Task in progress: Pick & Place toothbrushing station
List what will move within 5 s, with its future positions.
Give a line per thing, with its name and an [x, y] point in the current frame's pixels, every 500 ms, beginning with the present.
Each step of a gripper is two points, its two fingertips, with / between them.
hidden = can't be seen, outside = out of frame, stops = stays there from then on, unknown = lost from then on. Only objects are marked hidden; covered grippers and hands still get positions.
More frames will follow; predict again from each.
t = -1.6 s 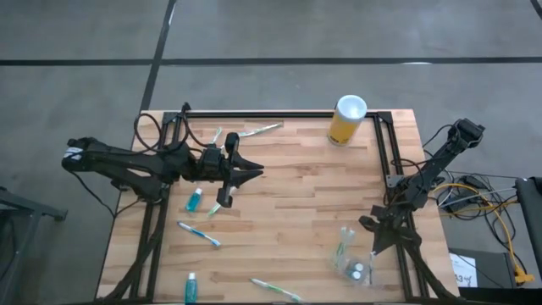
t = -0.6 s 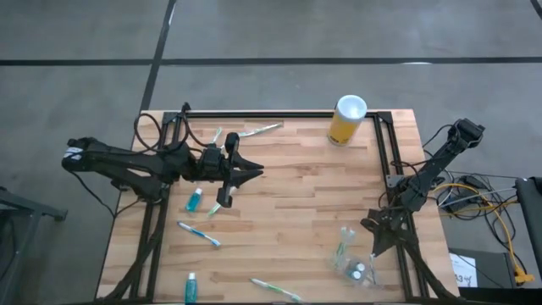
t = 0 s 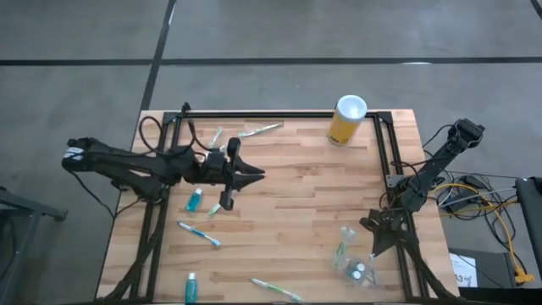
robot's left gripper: [264, 172]/[264, 176] [264, 183]/[263, 186] [258, 189]/[258, 193] stops
robot's right gripper: [375, 257]/[375, 257] [376, 257]/[376, 257] [378, 257]/[378, 257] [378, 257]/[378, 257] [378, 257]/[378, 257] [378, 257]/[377, 257] [378, 256]/[378, 256] [379, 255]/[378, 255] [375, 254]/[373, 253] [378, 252]/[373, 250] [362, 223]/[358, 220]

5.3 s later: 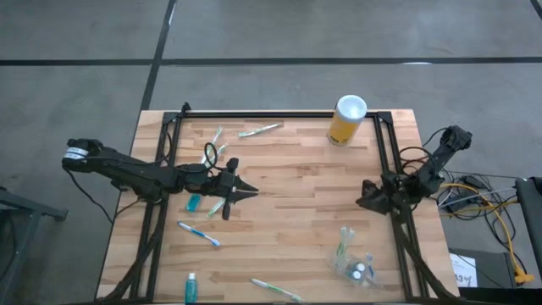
robot's right gripper: [359, 205]/[357, 204] [356, 191]/[355, 188] [344, 178]/[344, 174] [339, 168]/[340, 166] [345, 163]/[346, 160] [346, 165]/[346, 162] [345, 166]/[346, 163] [345, 166]/[346, 163] [338, 184]/[338, 181] [325, 207]/[325, 203] [334, 208]/[334, 205]

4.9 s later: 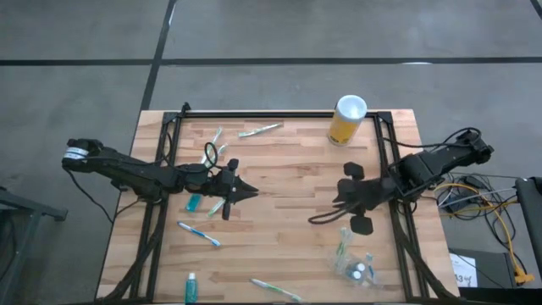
robot's right gripper: [334, 207]/[334, 203] [356, 208]/[355, 205] [372, 232]/[372, 230] [372, 238]/[373, 236] [373, 239]/[374, 237] [400, 263]/[399, 260] [406, 283]/[405, 280] [399, 282]/[399, 279] [392, 286]/[391, 283] [389, 292]/[388, 289] [385, 290]/[385, 287]

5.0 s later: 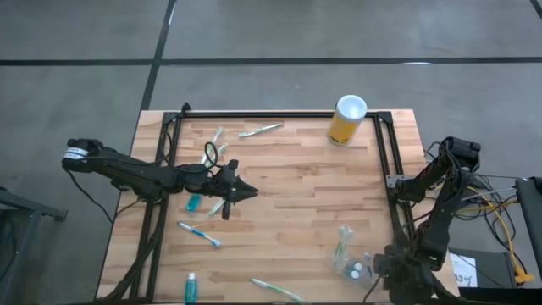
blue and white toothbrush: [369, 267] [353, 258] [336, 249] [313, 234] [304, 225] [297, 219] [293, 216] stops
clear plastic organizer: [352, 269] [338, 261] [323, 252] [302, 239] [292, 231] [287, 227] stops
pair of wrapped green toothbrushes: [340, 247] [325, 239] [308, 231] [285, 222] [273, 218] [265, 217] stops
small white-capped bottle: [356, 265] [341, 257] [325, 248] [303, 237] [293, 229] [288, 223] [283, 222] stops
small white-capped bottle: [352, 273] [338, 265] [323, 256] [302, 244] [293, 236] [289, 231] stops
robot's right gripper: [385, 290]/[385, 287] [366, 281]/[366, 278] [350, 267]/[350, 264] [329, 249]/[329, 246] [321, 236]/[321, 233] [315, 223]/[315, 221] [306, 220]/[306, 217] [322, 220]/[322, 219] [335, 237]/[334, 235] [321, 233]/[321, 231] [311, 252]/[312, 250]

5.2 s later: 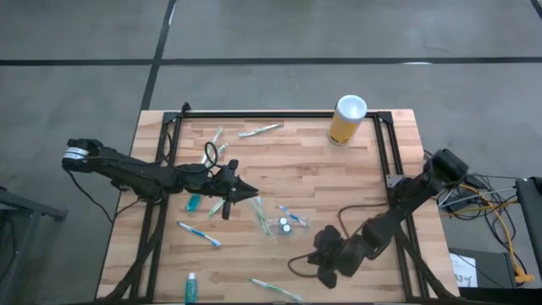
wrapped green toothbrush: [277, 290] [277, 290] [277, 290] [277, 290] [277, 290] [276, 290] [275, 289] [272, 285] [273, 280] [280, 267] [282, 255]
robot's right gripper: [309, 261]/[309, 259] [308, 281]/[309, 276] [307, 299]/[307, 292] outside/[307, 299] outside/[308, 300] outside/[310, 300] [306, 300]/[306, 298] [302, 294]/[302, 294] [301, 287]/[301, 287] [301, 275]/[301, 275] [299, 260]/[299, 260]

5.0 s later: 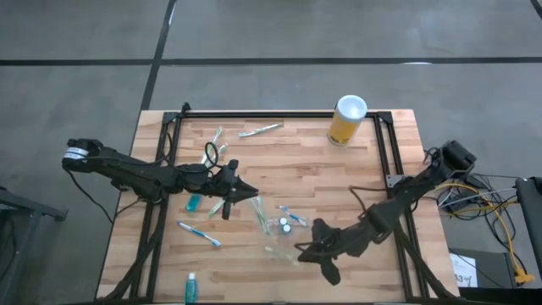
wrapped green toothbrush: [282, 255] [280, 251] [276, 246] [268, 245] [261, 244] [253, 243] [249, 244] stops
robot's right gripper: [299, 260]/[299, 260] [295, 250]/[295, 250] [295, 246]/[295, 246] [296, 246]/[296, 246] [302, 250]/[302, 250] [297, 265]/[297, 265] [293, 270]/[293, 270] [292, 271]/[292, 271] [293, 273]/[293, 272] [292, 271]/[293, 267] [300, 234]/[301, 229]

